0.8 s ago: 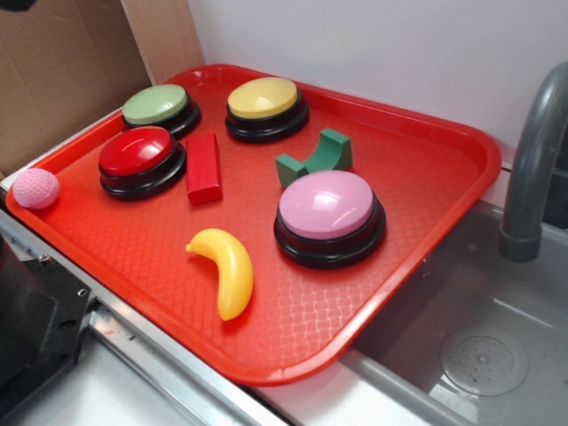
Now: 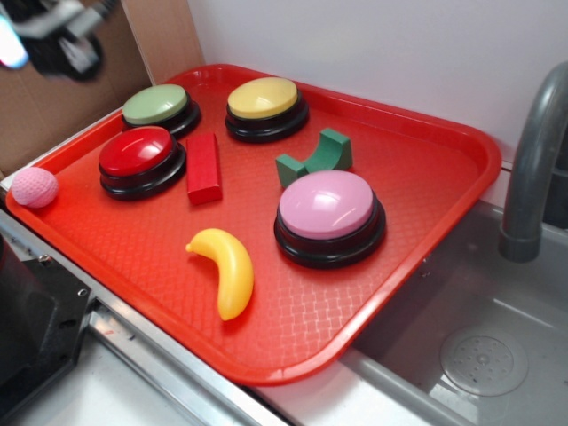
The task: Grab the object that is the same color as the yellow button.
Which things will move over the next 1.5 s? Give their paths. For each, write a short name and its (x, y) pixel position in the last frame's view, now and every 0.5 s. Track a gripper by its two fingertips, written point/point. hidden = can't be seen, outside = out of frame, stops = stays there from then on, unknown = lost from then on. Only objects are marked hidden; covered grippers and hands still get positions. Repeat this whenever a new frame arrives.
robot's right gripper: (22, 61)/(78, 67) (125, 181)/(203, 184) (190, 261)/(268, 266) (210, 287)/(270, 292)

